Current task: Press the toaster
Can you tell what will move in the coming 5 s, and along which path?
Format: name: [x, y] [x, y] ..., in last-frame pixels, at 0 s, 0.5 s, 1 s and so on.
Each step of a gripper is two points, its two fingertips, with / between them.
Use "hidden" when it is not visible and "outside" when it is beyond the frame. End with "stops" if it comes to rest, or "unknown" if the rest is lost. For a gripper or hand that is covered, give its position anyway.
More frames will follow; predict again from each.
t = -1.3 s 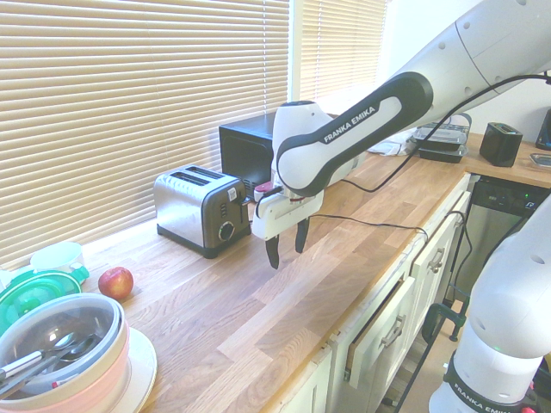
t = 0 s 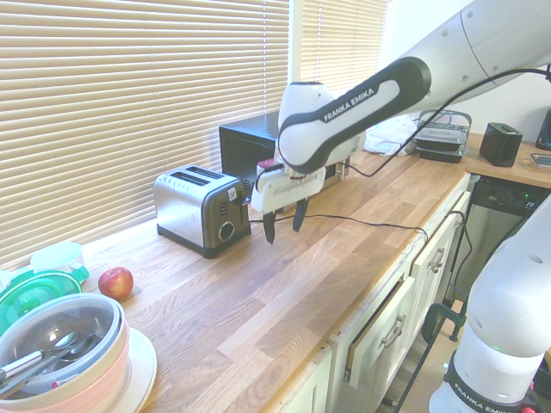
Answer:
toaster lever: [246, 200] [246, 200] [246, 200] [246, 200] [246, 200] [246, 200] [246, 200] [246, 200] [246, 202] [246, 207] [246, 215]
robot gripper: [271, 244]/[296, 231] [246, 217]/[271, 206] [232, 202]/[258, 192] [233, 195]/[258, 186] [232, 186]/[256, 177] [234, 188]/[255, 180] [239, 191]/[250, 186] [243, 193]/[247, 192] [243, 201]/[245, 200] [242, 210]/[244, 208] [241, 218]/[244, 216]

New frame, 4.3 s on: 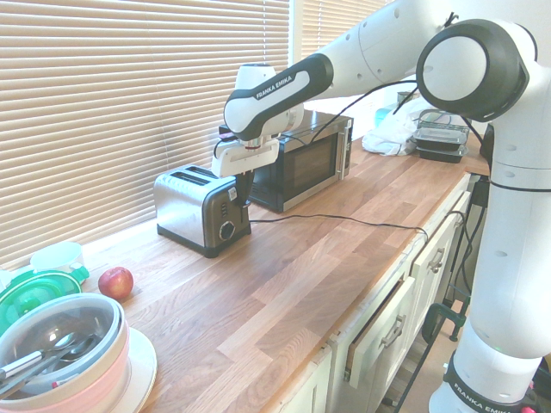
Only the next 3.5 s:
toaster lever: [246, 204] [246, 211] [246, 218] stops
robot gripper: [242, 206]/[244, 205] [241, 214]/[244, 213] [242, 220]/[244, 218] [248, 212]/[251, 211] [254, 204]/[257, 203] [262, 199]/[264, 199] [275, 207]/[277, 206] [285, 213]/[288, 212]

